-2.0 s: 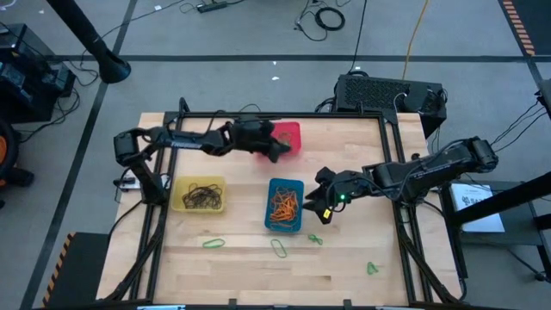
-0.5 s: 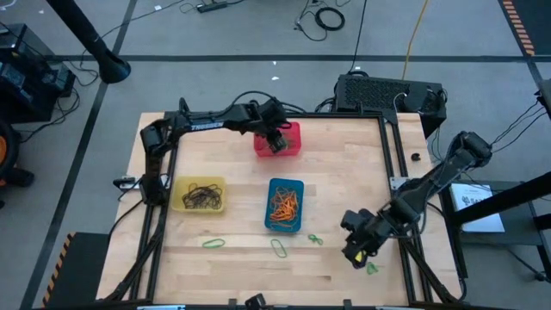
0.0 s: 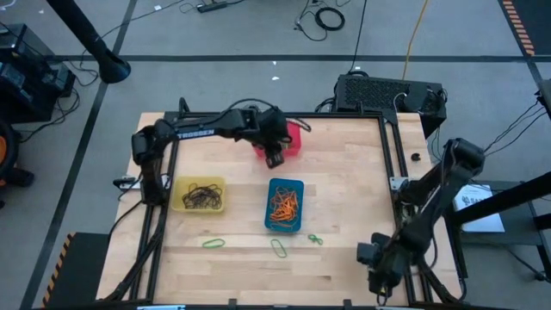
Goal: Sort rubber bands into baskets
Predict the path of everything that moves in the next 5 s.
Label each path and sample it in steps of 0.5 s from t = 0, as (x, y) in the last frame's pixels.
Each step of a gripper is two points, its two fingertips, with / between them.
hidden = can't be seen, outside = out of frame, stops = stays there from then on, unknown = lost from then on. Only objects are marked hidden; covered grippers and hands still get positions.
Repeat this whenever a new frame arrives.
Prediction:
green rubber band: hidden hidden (348, 231) (334, 217) (323, 214) (319, 215) (319, 216) (319, 216) (318, 216) (316, 211) hidden
robot's left gripper: (277, 143)/(280, 149) (285, 150)/(287, 156) (303, 182)/(303, 190) (321, 202)/(318, 209) (321, 206)/(318, 213) (319, 210)/(316, 217) (319, 210)/(316, 217) (319, 210)/(316, 217) (318, 212)/(317, 213) (318, 205)/(318, 205) (274, 151)/(274, 151)
robot's right gripper: (368, 279)/(369, 267) (374, 274)/(376, 264) (363, 259)/(363, 259) (330, 218)/(330, 218) (317, 221)/(317, 221) (316, 221)/(316, 221) (314, 222)/(314, 222) (314, 222)/(314, 222) (314, 225)/(315, 220) (313, 225)/(315, 217) (304, 182)/(304, 182)

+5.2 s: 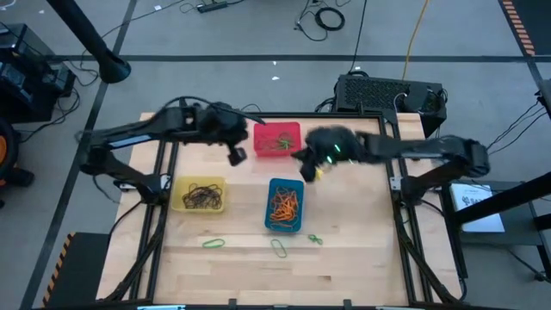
green rubber band: (214, 244) (214, 244) (214, 244) (214, 244) (214, 244) hidden hidden hidden (257, 174) (273, 143) (276, 144)
robot's left gripper: (250, 136)/(250, 136) (212, 157)/(212, 157) (219, 190)/(219, 190) (219, 202)/(220, 202) (217, 231)/(217, 232) (221, 237)/(217, 246) (221, 242)/(220, 245) (228, 233)/(228, 233) (259, 168)/(259, 168) (270, 136)/(270, 136) (268, 139)/(269, 141)
robot's right gripper: (294, 158)/(294, 158) (280, 134)/(281, 134) (279, 140)/(284, 135) (292, 155)/(296, 149) (306, 194)/(309, 184) (307, 215)/(313, 204) (310, 219)/(315, 207) (311, 220)/(315, 208) (316, 220)/(320, 208) (318, 235)/(326, 226) (317, 249)/(325, 242)

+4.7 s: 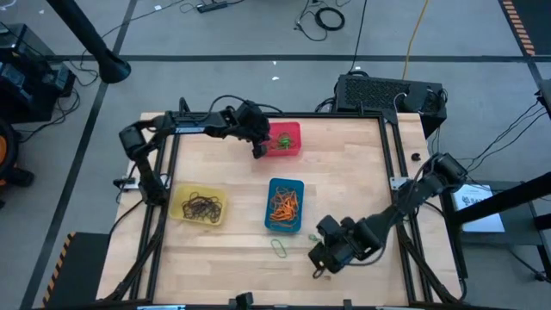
robot's left gripper: (269, 139)/(269, 139) (267, 138)/(269, 144) (266, 127)/(270, 138) (264, 137)/(268, 147) (280, 163)/(280, 175) (306, 198)/(300, 211) (317, 226)/(309, 237) (326, 198)/(321, 208) (326, 201)/(320, 211) (326, 201)/(323, 206) (324, 205)/(324, 205)
robot's right gripper: (317, 245)/(325, 237) (321, 246)/(328, 238) (316, 241)/(321, 232) (313, 241)/(317, 230) (311, 242)/(311, 242) (315, 237)/(315, 237) (318, 212)/(318, 212) (313, 194)/(313, 194) (312, 191)/(312, 191) stops

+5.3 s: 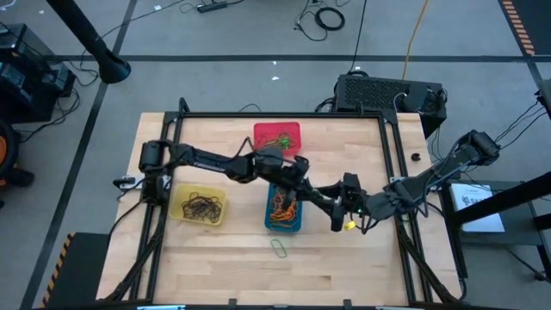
green rubber band: (317, 195) (290, 147) (277, 140) (272, 139) stops
robot's left gripper: (323, 200)/(323, 200) (292, 152)/(292, 152) (271, 133)/(272, 134) (261, 138)/(265, 142) (266, 169)/(267, 175) (276, 246)/(272, 255) (285, 256)/(282, 263) (280, 251)/(277, 258) (277, 251)/(274, 256) (292, 260)/(292, 260) (288, 178)/(288, 178)
robot's right gripper: (311, 197)/(314, 189) (311, 217)/(316, 208) (296, 224)/(301, 217) (295, 229)/(299, 221) (297, 240)/(299, 228) (299, 245)/(299, 232) (311, 266)/(309, 254) (315, 267)/(313, 254) (312, 263)/(311, 250) (313, 262)/(312, 250) (309, 257)/(309, 245)

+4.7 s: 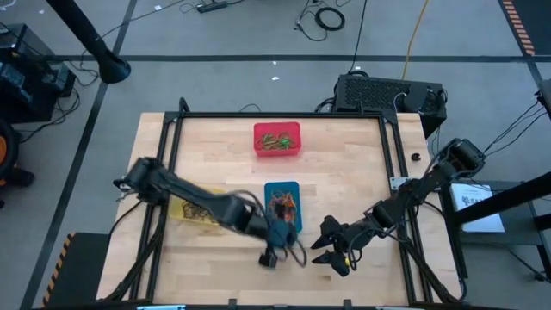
robot's left gripper: (295, 243)/(295, 243) (281, 148)/(281, 148) (270, 126)/(270, 126) (274, 135)/(275, 136) (274, 129)/(275, 134) (256, 112)/(257, 117) (231, 127)/(233, 132) (213, 135)/(215, 139) (212, 144)/(213, 148) (213, 152)/(214, 156) (216, 158)/(216, 161)
robot's right gripper: (313, 262)/(312, 249) (304, 249)/(305, 237) (293, 215)/(298, 205) (289, 192)/(296, 183) (294, 169)/(298, 159) (315, 147)/(320, 136) (335, 142)/(335, 142) (349, 151)/(349, 151) (342, 163)/(342, 163) (347, 161)/(347, 161) (346, 168)/(346, 168)

